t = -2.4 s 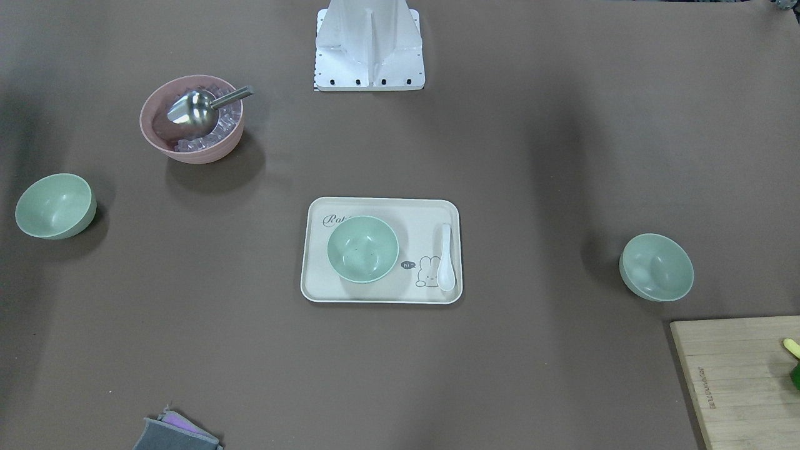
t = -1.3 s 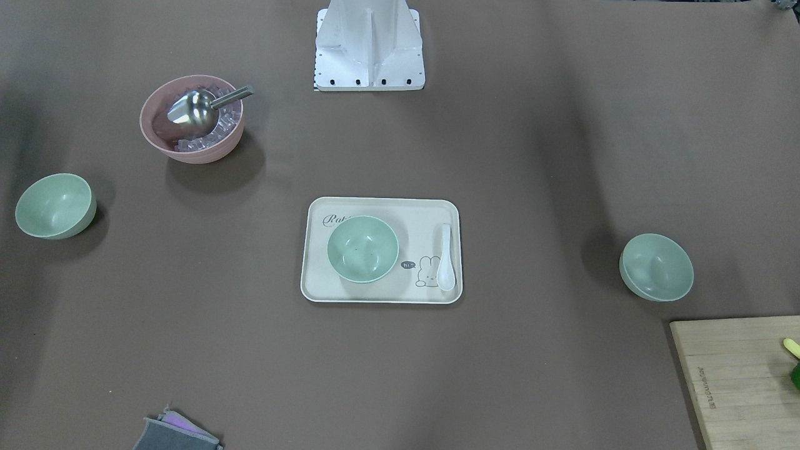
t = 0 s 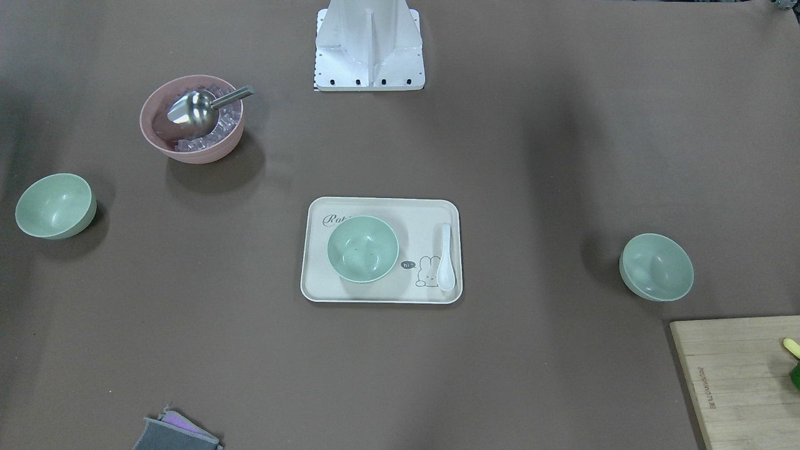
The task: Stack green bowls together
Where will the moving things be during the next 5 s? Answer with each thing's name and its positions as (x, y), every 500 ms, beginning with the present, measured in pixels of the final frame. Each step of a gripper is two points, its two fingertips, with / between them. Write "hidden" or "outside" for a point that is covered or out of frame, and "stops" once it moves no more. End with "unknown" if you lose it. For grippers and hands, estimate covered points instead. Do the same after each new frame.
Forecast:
green bowl: (56, 206) (56, 206) (56, 206) (56, 206) (56, 206) (58, 207) (72, 212) (94, 218) (196, 225) (276, 229) (316, 227)
robot's left gripper: outside outside outside outside/(781, 187) outside/(779, 187) outside/(780, 185) outside/(780, 184) outside/(771, 202) (742, 250)/(699, 244) (696, 266)/(660, 261) (680, 268)/(658, 264)
robot's right gripper: outside outside outside (26, 219)/outside (37, 205)/outside (40, 206)/(10, 210) (37, 215)/(35, 215) (65, 225)/(64, 225) (175, 232)/(173, 232) (255, 225)/(253, 225) (293, 219)/(291, 219)

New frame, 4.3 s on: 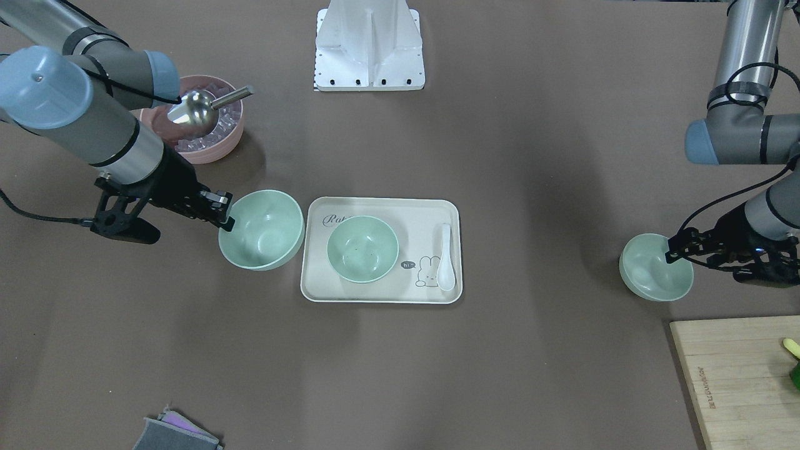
green bowl: (261, 230) (301, 228) (341, 226) (357, 230) (360, 237) (361, 241) stops
green bowl: (656, 267) (648, 264) (639, 261) (618, 246) (590, 229) (560, 221) (530, 214) (482, 213) (405, 224) (374, 232) (368, 239)
robot's left gripper: (707, 263)/(668, 258) (686, 268)/(656, 263) (666, 267)/(664, 267) (646, 257)/(644, 257) (618, 234)/(616, 233) (603, 222)/(601, 222) (583, 215)/(581, 214) (506, 218)/(504, 217) (430, 230)/(427, 230) (396, 229)/(393, 229) (393, 240)/(391, 239)
robot's right gripper: (231, 229)/(229, 229) (283, 221)/(281, 221) (316, 220)/(315, 220) (327, 234)/(325, 233) (334, 234)/(332, 233) (335, 236)/(333, 235) (339, 240)/(330, 238) (299, 239)/(264, 229) (164, 242)/(124, 233) (91, 242)/(50, 238) (83, 238)/(41, 234)

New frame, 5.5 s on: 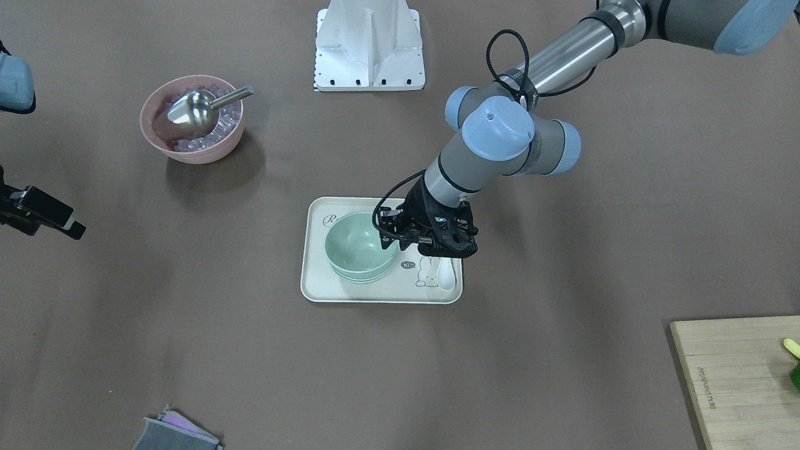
robot's left gripper: (398, 246)/(385, 245) (418, 242)/(376, 237) (520, 242)/(478, 234) (681, 236)/(638, 221) outside/(774, 203) outside outside outside outside outside outside
robot's right gripper: (82, 235)/(40, 232) (82, 235)/(41, 232) (59, 236)/(14, 236) outside outside outside outside outside outside outside outside

